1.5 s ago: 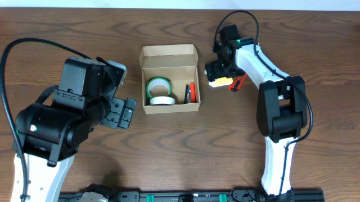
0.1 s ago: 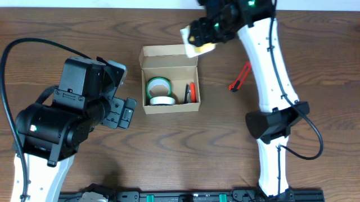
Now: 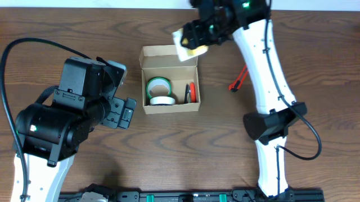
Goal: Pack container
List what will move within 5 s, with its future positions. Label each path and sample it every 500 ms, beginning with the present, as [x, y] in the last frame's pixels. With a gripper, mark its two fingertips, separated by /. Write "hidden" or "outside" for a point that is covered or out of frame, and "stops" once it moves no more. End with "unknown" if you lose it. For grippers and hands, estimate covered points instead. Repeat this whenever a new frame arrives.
yellow sticky note pack: [190, 44] [171, 68] [152, 91] [152, 94] [153, 90] [158, 88] [155, 90] [155, 91] [157, 90] stops
robot's right gripper: [182, 42]/[200, 39] [148, 77]/[165, 70] [145, 89]/[160, 81] [144, 94]/[158, 86] [149, 88]/[162, 81] [154, 86]/[166, 81] [149, 87]/[160, 83] [152, 88]/[170, 80] [155, 86]/[170, 80] [171, 84]/[171, 84] [179, 82]/[179, 82]

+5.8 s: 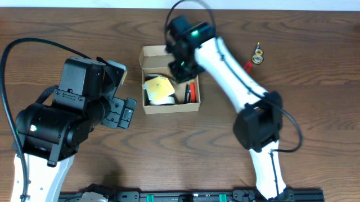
correction tape dispenser: [258, 54] [258, 54] [258, 54] [257, 55] [256, 56] [254, 57] [247, 43] [209, 58] [184, 83] [182, 93] [181, 93]
robot's right gripper: [181, 80]/[181, 80] [241, 33]/[268, 35] [249, 45]/[273, 49] [244, 50]/[267, 54] [246, 51]/[265, 54] [250, 54]/[260, 56] [251, 40]/[259, 42] [192, 52]/[201, 51] [181, 83]/[189, 82] [177, 82]/[197, 80] [230, 55]/[253, 60]

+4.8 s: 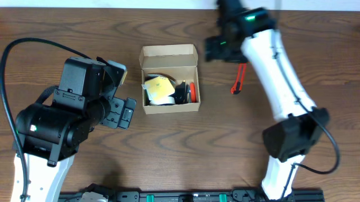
red utility knife: [239, 77] [239, 77] [239, 77] [239, 77] [237, 71] [232, 54] [213, 47] [185, 63] [178, 74] [167, 75] [172, 77]
robot's right gripper: [207, 57]/[230, 59] [230, 66]/[251, 71] [231, 72]/[252, 77] [229, 75]/[247, 79] [234, 77]/[243, 79] [233, 74]/[237, 75] [212, 38]/[216, 38] [183, 70]/[186, 67] [182, 71]/[182, 68] [168, 73]/[167, 69] [168, 78]/[167, 59]

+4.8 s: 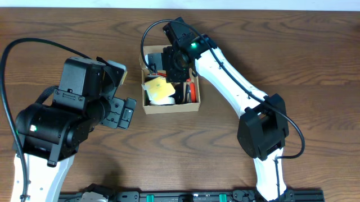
cardboard box with hinged lid: [170, 80] [170, 80] [170, 80] [170, 80] [170, 80] [170, 78] [168, 66] [169, 67] [169, 85] stops
robot's left gripper: [96, 92]/[129, 105] [96, 92]/[129, 105] [97, 87]/[130, 100] [106, 55]/[136, 62] [132, 51]/[132, 51] [143, 59]/[143, 58] [146, 49]/[146, 49] [148, 38]/[148, 38] [149, 54]/[150, 54] [148, 77]/[148, 77] [151, 93]/[151, 93]
robot's right gripper: [168, 79]/[167, 61] [172, 53]/[173, 52] [217, 51]/[217, 51] [205, 54]/[205, 54] [203, 57]/[203, 57] [194, 58]/[194, 58] [187, 49]/[187, 49] [186, 43]/[186, 43] [191, 52]/[191, 52] [196, 66]/[196, 66] [190, 94]/[190, 94]

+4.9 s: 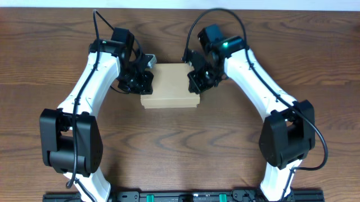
robot's left gripper: [151, 92]/[151, 92] [150, 93]/[151, 93] [134, 98]/[135, 98] [124, 135]/[136, 139] [116, 133]/[143, 140] [106, 134]/[135, 140] [80, 127]/[109, 122] [86, 124]/[112, 117] stops
robot's right gripper: [190, 90]/[190, 90] [190, 94]/[190, 94] [200, 77]/[200, 77] [206, 119]/[212, 115] [197, 126]/[218, 112] [197, 126]/[218, 112] [197, 126]/[218, 112] [197, 126]/[217, 112] [197, 126]/[218, 112] [197, 126]/[218, 112] [202, 125]/[224, 107]

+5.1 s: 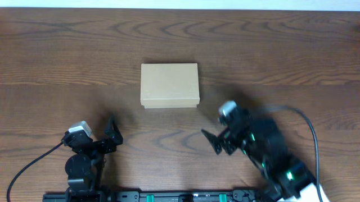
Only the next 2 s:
robot's right gripper: [203, 130]/[225, 110] [211, 142]/[235, 125] stops

